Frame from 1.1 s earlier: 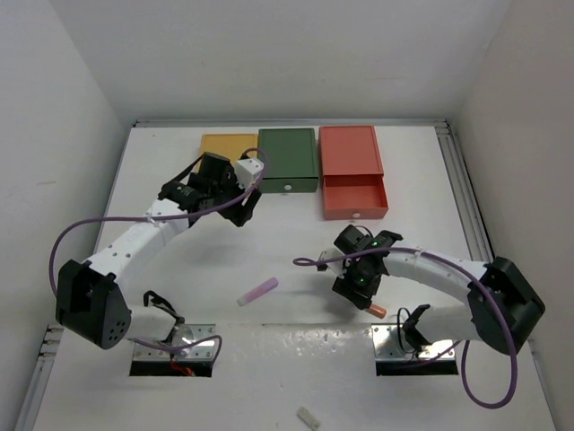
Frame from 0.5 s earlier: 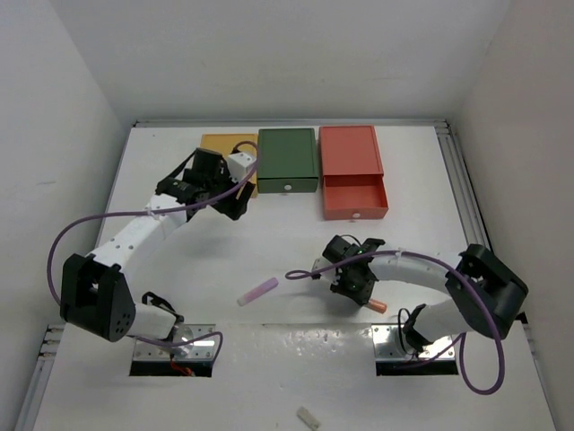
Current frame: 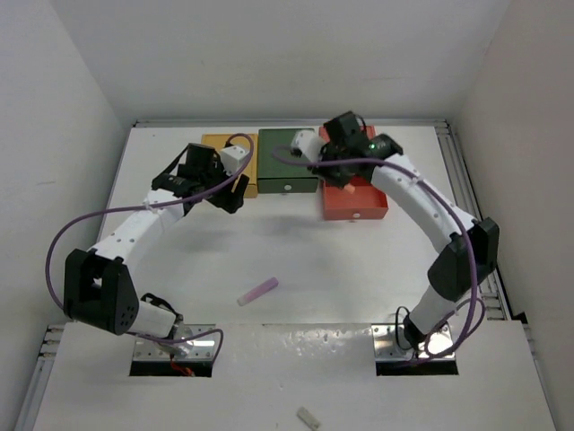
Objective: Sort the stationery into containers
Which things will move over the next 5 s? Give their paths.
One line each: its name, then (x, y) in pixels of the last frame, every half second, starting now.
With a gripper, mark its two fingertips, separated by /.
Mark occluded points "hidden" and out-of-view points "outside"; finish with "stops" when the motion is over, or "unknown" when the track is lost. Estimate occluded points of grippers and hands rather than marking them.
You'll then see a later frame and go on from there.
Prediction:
orange highlighter: (339, 183) (346, 181) (351, 193) (344, 199) stops
purple highlighter: (257, 291) (257, 291) (257, 291) (257, 291) (257, 291) (257, 291) hidden hidden (333, 183) (341, 186) (350, 193)
robot's left gripper: (225, 191)/(242, 203) (226, 191)/(243, 201) (224, 192)/(241, 201) (225, 193)/(242, 201) (205, 179)/(221, 180) (192, 183)/(207, 182) (189, 186)/(204, 184) (189, 186)/(204, 185) (212, 181)/(228, 187) (241, 146)/(257, 153) (271, 153)/(285, 161)
robot's right gripper: (332, 182)/(334, 176) (341, 181)/(343, 177) (346, 193)/(347, 189) (344, 196)/(346, 186) (294, 243)/(292, 230) (275, 296)/(270, 283) (264, 296)/(261, 285) (282, 285)/(280, 279) (330, 193)/(331, 188) (350, 196)/(351, 191) (354, 197)/(356, 190)

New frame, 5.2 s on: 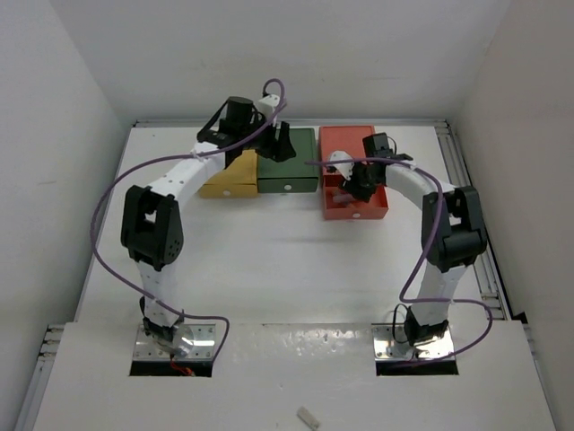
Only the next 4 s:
red drawer: (355, 198) (355, 198) (355, 198) (355, 198) (355, 192) (352, 179) (349, 169) stops
robot's left gripper: (282, 146)/(296, 154) (321, 152)/(331, 158) (334, 164)/(339, 167) (334, 167)/(339, 170) (340, 171)/(345, 174) (340, 171)/(345, 174) (340, 171)/(345, 174) (335, 170)/(344, 176) (274, 131)/(299, 145)
robot's right gripper: (356, 197)/(361, 184) (363, 174)/(363, 173) (368, 212)/(368, 212) (367, 218)/(368, 218) (367, 208)/(367, 208) (358, 191)/(359, 192) (356, 183)/(357, 183) (349, 182)/(351, 183) (363, 173)/(390, 169)

